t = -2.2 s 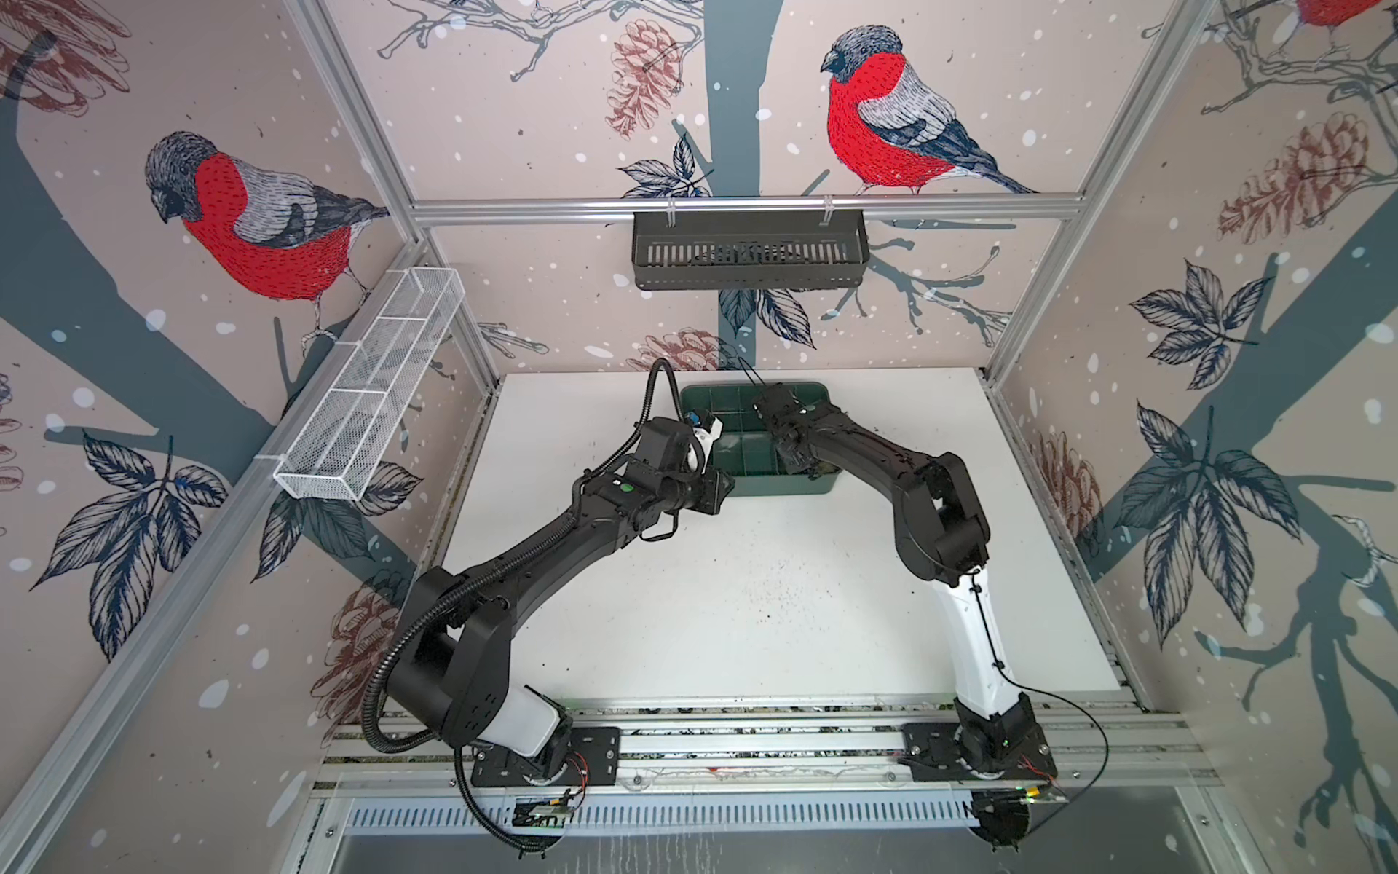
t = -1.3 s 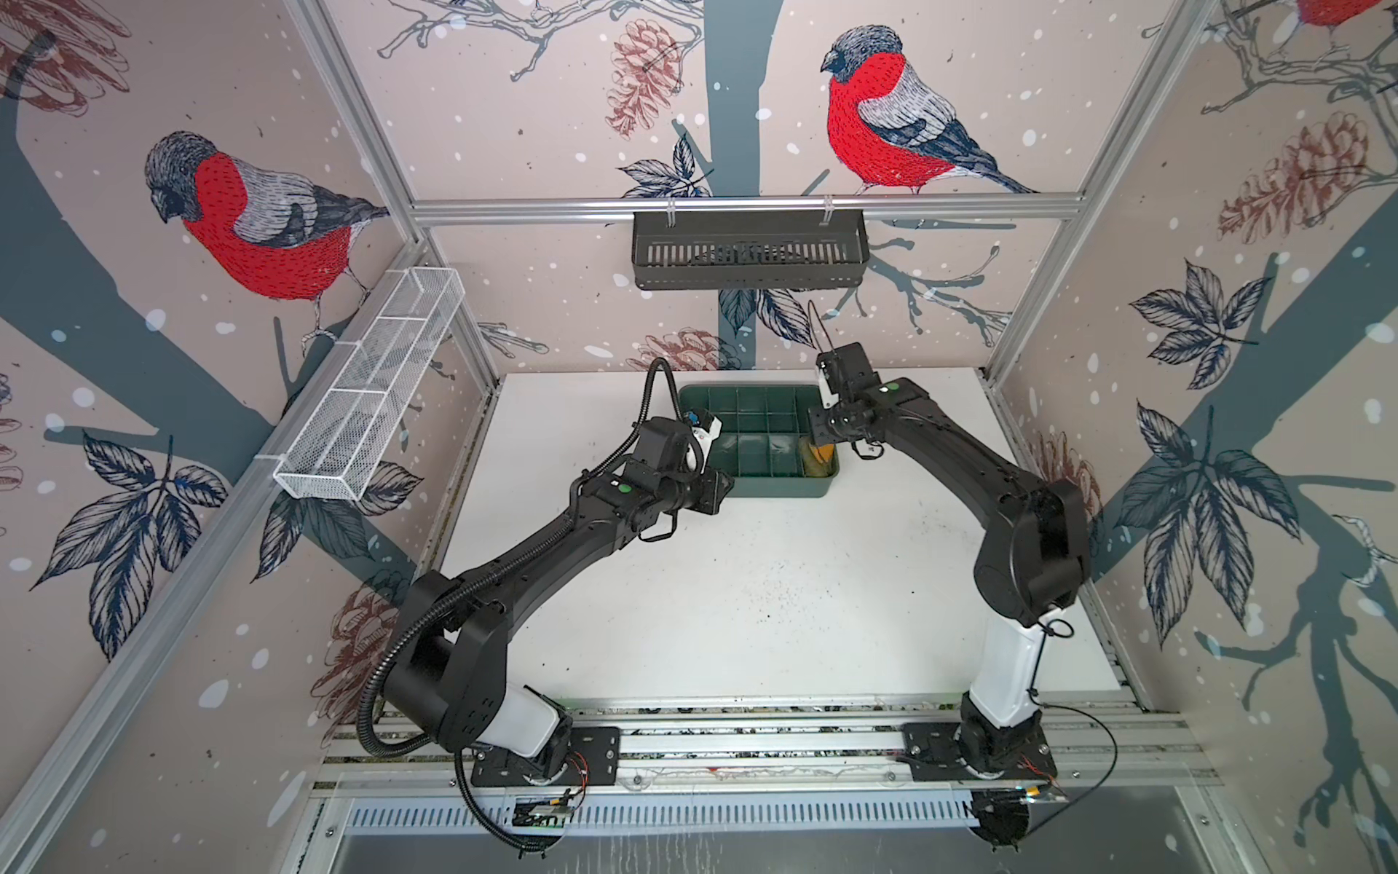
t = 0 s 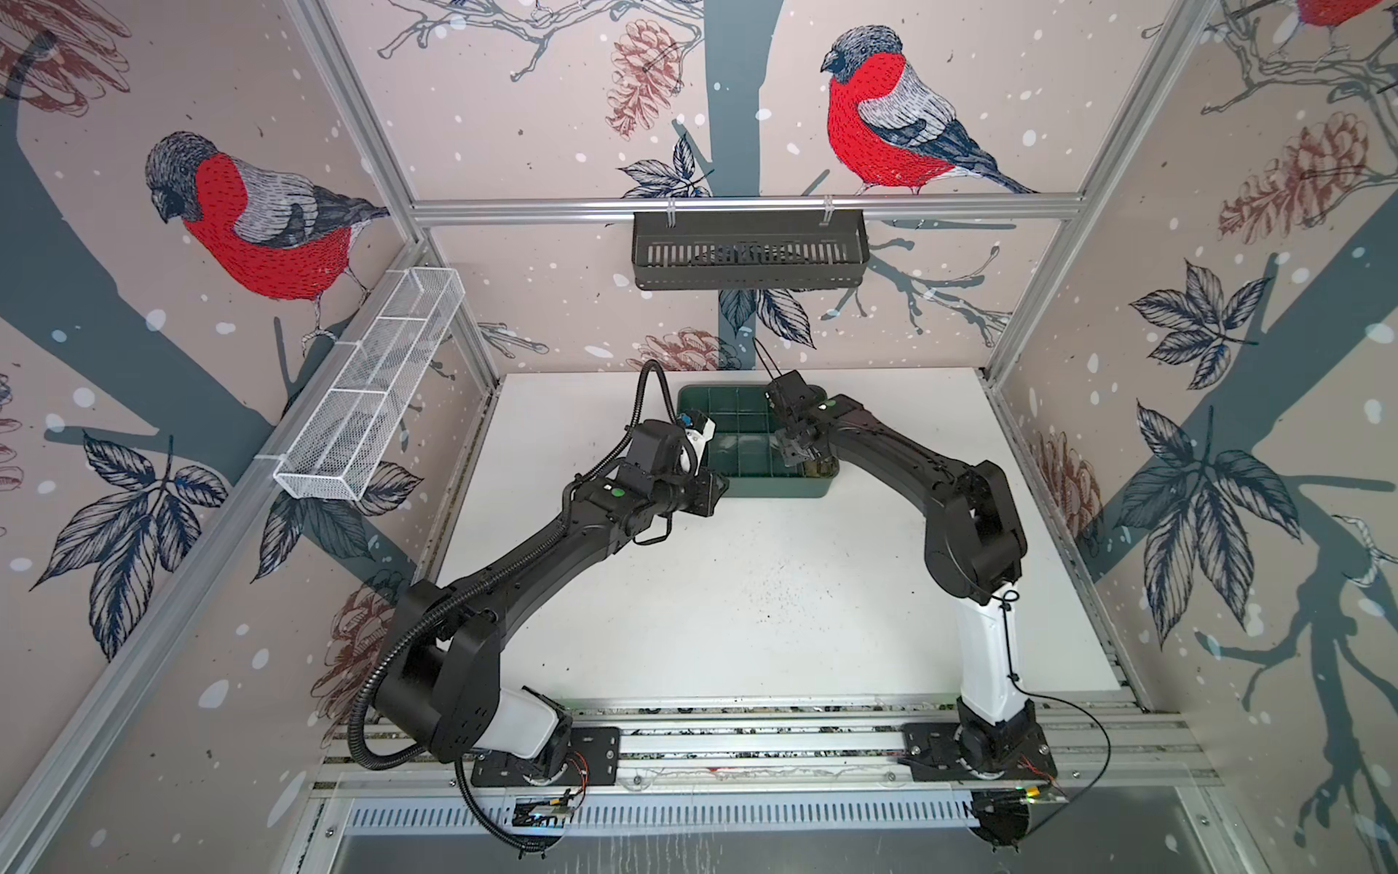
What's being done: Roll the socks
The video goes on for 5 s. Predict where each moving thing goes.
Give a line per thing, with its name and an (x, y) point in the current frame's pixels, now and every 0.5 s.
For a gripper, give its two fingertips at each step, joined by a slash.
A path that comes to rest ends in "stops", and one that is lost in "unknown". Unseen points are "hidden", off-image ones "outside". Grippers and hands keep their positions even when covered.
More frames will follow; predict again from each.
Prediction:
olive and orange sock: (819, 463) (821, 463) (830, 461) (836, 452) (840, 441) (813, 460) (778, 470) (756, 465) (747, 467) (739, 466) (738, 451)
robot's left gripper: (717, 481)/(727, 483) (715, 482)/(726, 484) (715, 482)/(725, 484) (710, 484)/(727, 486) (719, 481)/(736, 480) (734, 466)/(737, 462) (736, 464)/(735, 458) (736, 458)/(735, 459) (734, 461)/(737, 463) (735, 461)/(737, 464) (736, 450)/(737, 451)
robot's right gripper: (797, 444)/(832, 436) (802, 448)/(823, 442) (816, 445)/(817, 445) (835, 433)/(837, 433) (855, 416)/(857, 416) (826, 449)/(827, 449) (792, 459)/(793, 459) (771, 455)/(771, 455) (767, 449)/(767, 449) (752, 456)/(752, 456) (750, 448)/(752, 448)

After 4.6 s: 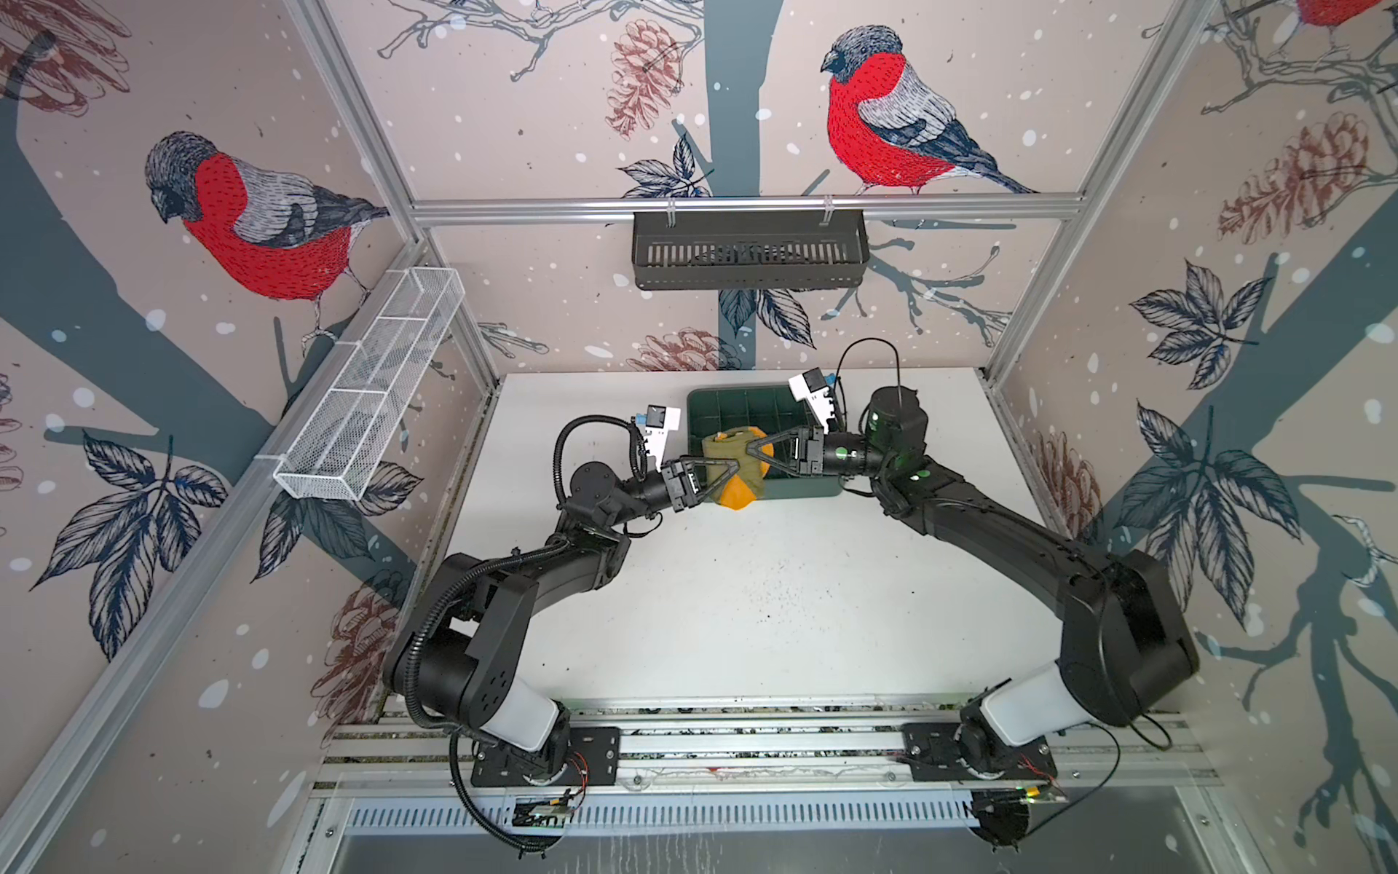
olive and orange sock: (738, 465) (738, 448) (725, 428) (719, 434) (713, 439) (708, 444) (701, 452) (695, 461) stops
robot's left gripper: (735, 461)/(737, 463) (736, 441)/(738, 442) (722, 423)/(727, 423) (716, 430)/(720, 429) (708, 453)/(712, 452) (707, 438)/(712, 437) (704, 443)/(709, 443) (689, 451)/(694, 452) (687, 469)/(692, 470) (678, 460)/(701, 464) (679, 450)/(707, 454)
robot's right gripper: (751, 455)/(751, 455) (750, 446)/(755, 445) (813, 421)/(827, 423) (817, 431)/(831, 432) (820, 439)/(833, 439) (827, 443)/(841, 444) (836, 446)/(849, 447) stops

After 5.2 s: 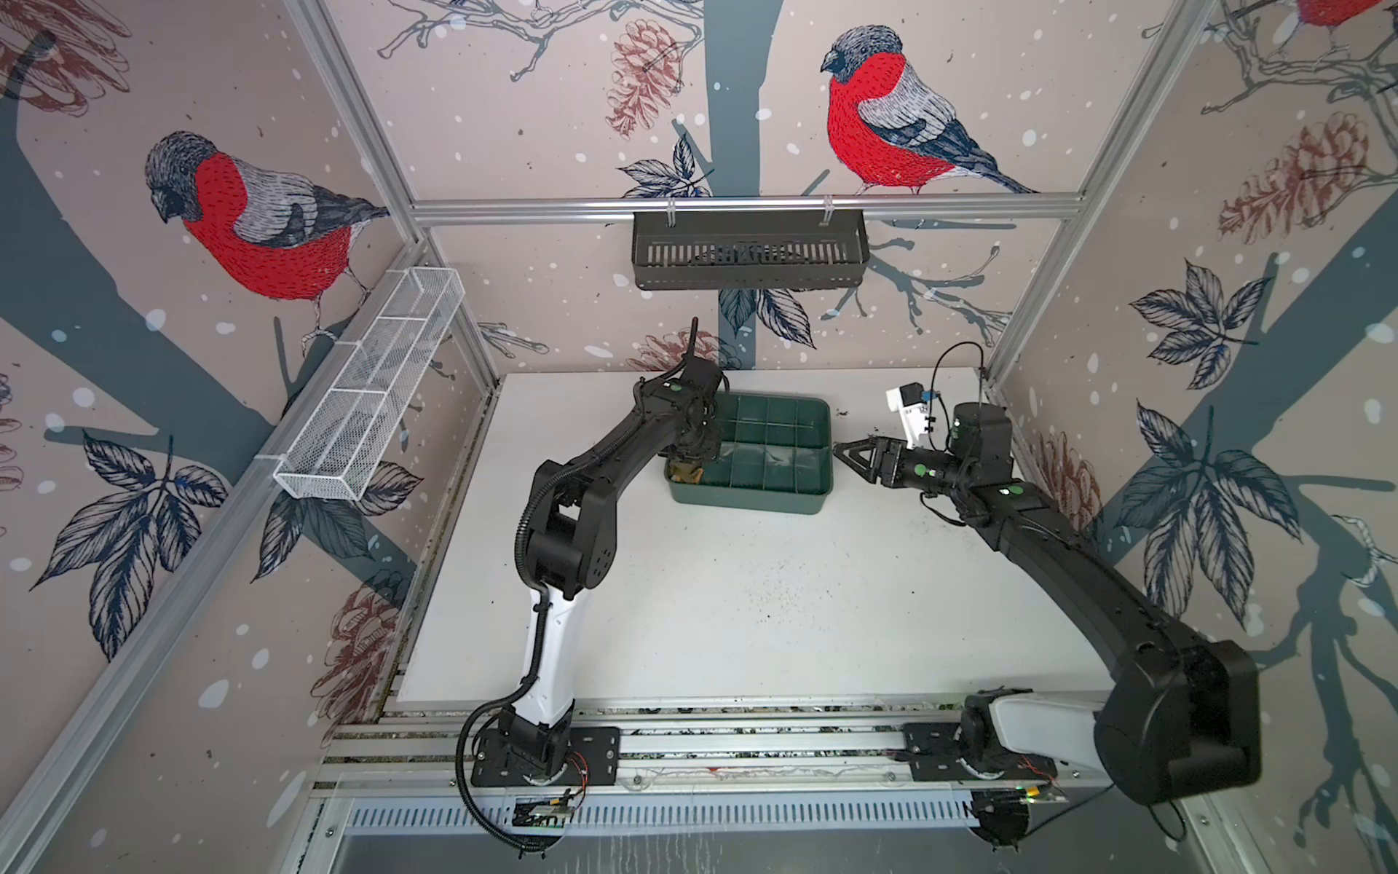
robot's left gripper: (678, 450)/(709, 454) (666, 448)/(707, 451) (653, 419)/(683, 417) (610, 439)/(642, 435) (599, 449)/(632, 445) (595, 450)/(630, 446) (591, 455)/(628, 450) (587, 462)/(630, 455) (545, 486)/(601, 478) (525, 522)/(579, 510) (532, 508)/(586, 498)
robot's right gripper: (838, 453)/(851, 453) (838, 454)/(851, 454) (796, 457)/(802, 455) (702, 443)/(702, 443) (671, 444)/(671, 444) (678, 461)/(678, 461) (690, 431)/(701, 425) (782, 409)/(795, 403) (945, 449)/(982, 458) (955, 472)/(994, 487) (953, 494)/(994, 509)

